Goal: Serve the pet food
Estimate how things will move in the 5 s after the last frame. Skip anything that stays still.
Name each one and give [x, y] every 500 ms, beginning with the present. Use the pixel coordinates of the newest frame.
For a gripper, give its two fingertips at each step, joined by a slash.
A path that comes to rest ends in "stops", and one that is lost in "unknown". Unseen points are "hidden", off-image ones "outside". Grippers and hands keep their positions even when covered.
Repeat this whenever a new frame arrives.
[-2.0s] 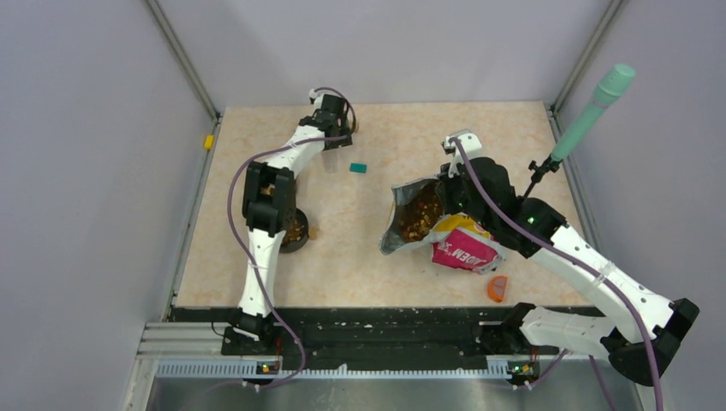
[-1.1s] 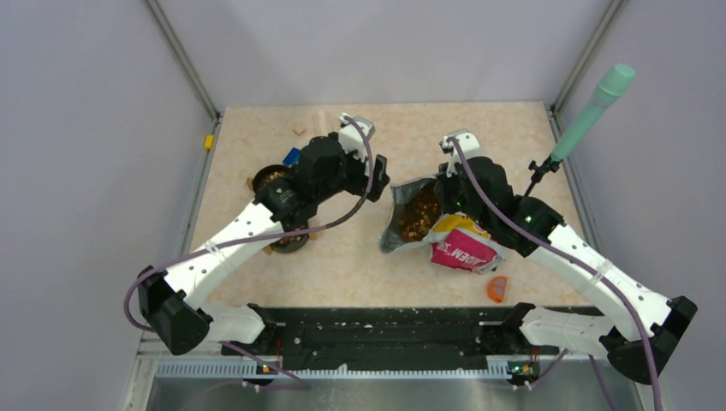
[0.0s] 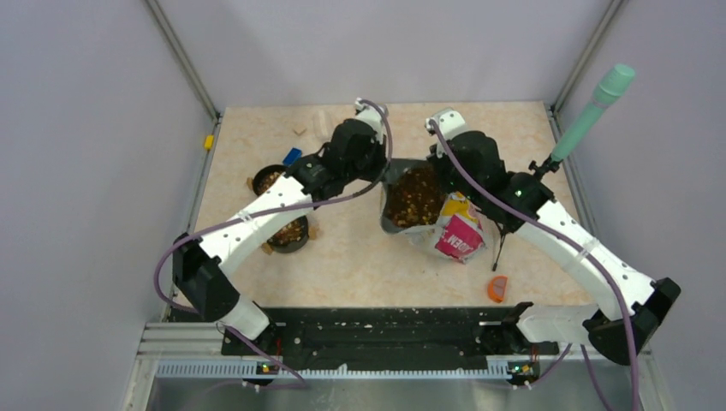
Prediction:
printed pet food bag: [436, 211] [369, 194] [365, 194] [363, 197] [373, 195] [400, 196] [407, 197] [403, 192] [396, 182] [390, 197] [405, 196]
robot's left gripper: [386, 164]/[386, 164] [324, 156]/[324, 156] [323, 145]/[323, 145] [324, 146]/[324, 146] [319, 136]/[324, 135] [315, 153]/[339, 174] [351, 145]/[363, 171] [373, 164]/[373, 164] [337, 146]/[337, 146] [325, 173]/[325, 173] [322, 171]/[336, 189]
robot's right gripper: [437, 167]/[438, 166] [404, 145]/[436, 127] [390, 225]/[408, 196] [369, 193]/[376, 185] [398, 174]/[400, 173] [434, 181]/[435, 180] [433, 187]/[434, 186] [436, 190]/[437, 189] [441, 157]/[442, 156] [439, 173]/[441, 172] [449, 183]/[450, 182]

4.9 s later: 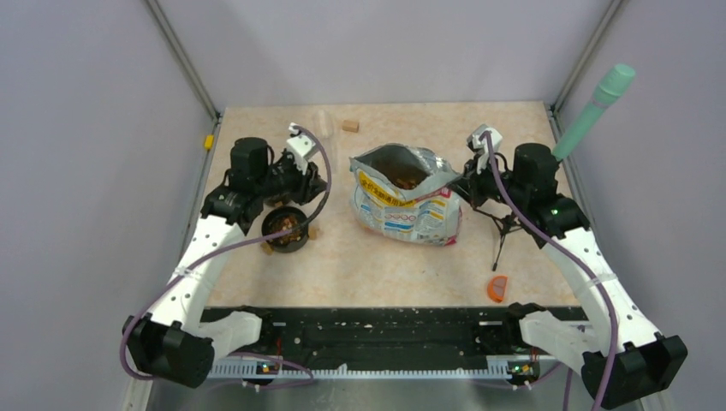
printed pet food bag: [405, 196] [406, 196] [403, 197] [394, 198] [392, 200] [393, 201] [396, 206] [398, 209] [390, 209] stops
robot's left gripper: [322, 178]/[329, 185] [358, 136]/[368, 169] [377, 177]/[377, 177] [353, 180]/[353, 180] [352, 177]/[352, 177] [351, 175]/[351, 175] [367, 170]/[371, 198] [376, 185]/[376, 185] [367, 179]/[367, 179] [368, 179]/[368, 179] [365, 170]/[368, 182]
robot's right gripper: [449, 183]/[450, 182] [448, 183]/[449, 182] [448, 184]/[449, 183] [431, 193]/[452, 162] [402, 184]/[413, 148] [407, 177]/[407, 175] [407, 187]/[407, 186] [411, 189]/[412, 186] [385, 199]/[391, 171] [380, 185]/[382, 178] [368, 181]/[368, 180]

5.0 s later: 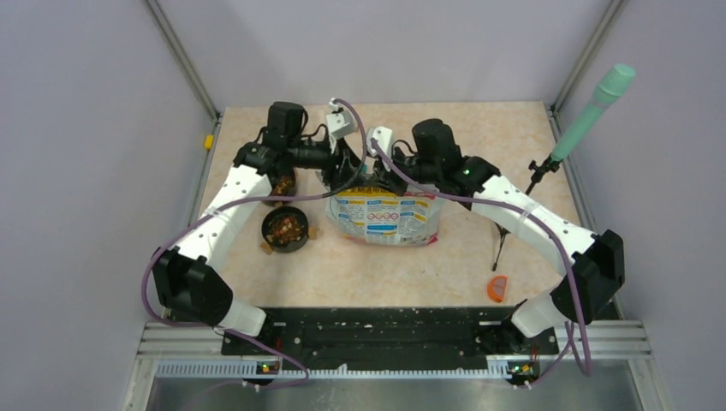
robot's left gripper: [364, 166]/[369, 183] [357, 170]/[362, 190] [361, 182]/[361, 182] [359, 181]/[359, 181] [358, 180]/[358, 180] [349, 168]/[358, 190] [348, 183]/[348, 183] stops
robot's right gripper: [368, 183]/[369, 181] [371, 189]/[372, 188] [384, 195]/[392, 172] [406, 180]/[412, 170] [422, 177]/[423, 175] [427, 183]/[428, 181] [427, 185]/[428, 183] [410, 188]/[422, 164] [385, 185]/[385, 183] [368, 198]/[376, 175] [370, 189]/[371, 188]

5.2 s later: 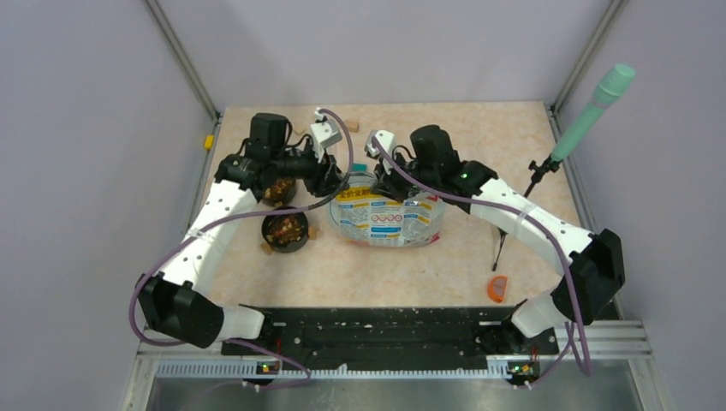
robot's left gripper: [343, 174]/[349, 186] [347, 184]/[347, 184] [345, 185]/[345, 185] [346, 185]/[347, 185] [365, 174]/[375, 198] [387, 176]/[387, 176] [380, 186]/[380, 186] [371, 186]/[371, 186] [366, 188]/[366, 188] [365, 185]/[365, 185] [362, 177]/[362, 178]
robot's right gripper: [371, 190]/[371, 188] [373, 194]/[378, 184] [402, 190]/[404, 187] [408, 187]/[409, 186] [410, 186]/[410, 184] [415, 184]/[416, 183] [422, 188]/[423, 187] [427, 186]/[428, 184] [425, 190]/[426, 188] [433, 185]/[434, 183] [432, 178]/[433, 177]

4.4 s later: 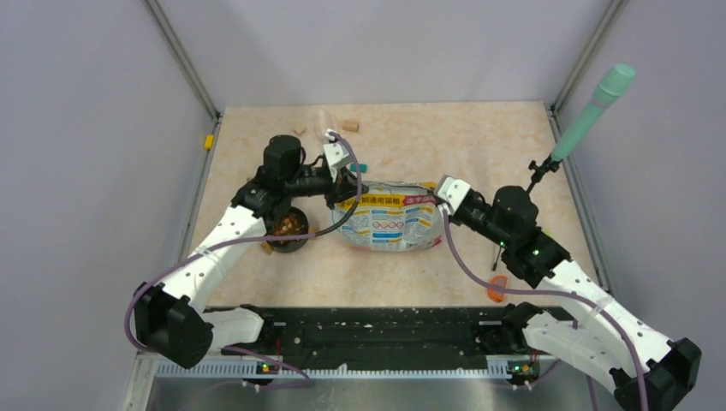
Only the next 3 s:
robot's left gripper: [366, 187]/[366, 187] [362, 178]/[362, 178] [348, 162]/[355, 173] [337, 133]/[346, 145] [313, 121]/[330, 132] [263, 116]/[285, 110] [253, 148]/[272, 140]
robot's right gripper: [433, 187]/[434, 186] [432, 178]/[433, 177] [439, 183]/[448, 171] [444, 187]/[461, 164] [447, 174]/[470, 144] [451, 105]/[496, 90] [451, 108]/[495, 100]

